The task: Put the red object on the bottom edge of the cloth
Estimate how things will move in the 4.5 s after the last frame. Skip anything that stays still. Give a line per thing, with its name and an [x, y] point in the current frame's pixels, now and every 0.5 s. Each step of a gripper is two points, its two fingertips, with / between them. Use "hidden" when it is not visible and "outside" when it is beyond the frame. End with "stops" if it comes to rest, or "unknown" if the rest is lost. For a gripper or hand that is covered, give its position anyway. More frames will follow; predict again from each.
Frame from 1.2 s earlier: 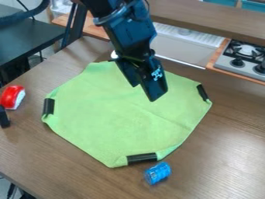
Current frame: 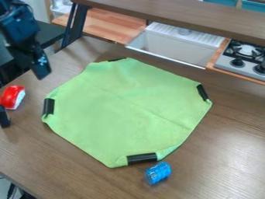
red and white toy sushi: [12, 97] [12, 97] [12, 97] [12, 97] [12, 97] [19, 93] [51, 82] [70, 94] [70, 105] [68, 111]
black robot gripper: [22, 68]/[41, 79] [8, 74]/[25, 82] [0, 80]/[14, 86] [1, 88]/[21, 96] [1, 96]/[23, 105] [8, 91]/[27, 98] [41, 82]/[60, 87] [59, 96]/[81, 99] [53, 98]/[79, 97] [46, 94]/[77, 89]

